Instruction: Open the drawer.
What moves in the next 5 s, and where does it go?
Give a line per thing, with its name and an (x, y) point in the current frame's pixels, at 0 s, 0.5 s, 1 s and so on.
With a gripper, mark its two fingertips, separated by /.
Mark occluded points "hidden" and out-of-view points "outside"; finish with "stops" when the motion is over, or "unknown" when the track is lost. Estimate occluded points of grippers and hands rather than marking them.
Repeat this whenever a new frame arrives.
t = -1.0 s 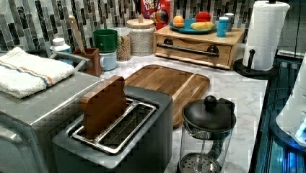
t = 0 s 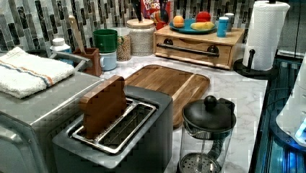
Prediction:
robot gripper: (141, 22)/(149, 17) (157, 28)/(169, 21) (168, 31)/(180, 23) (171, 31)/(180, 23) (172, 36)/(180, 27) (173, 43)/(181, 33) (175, 50)/(183, 40) (177, 57)/(186, 46) (179, 64)/(189, 53) (176, 60)/(186, 51) (170, 61)/(180, 51)

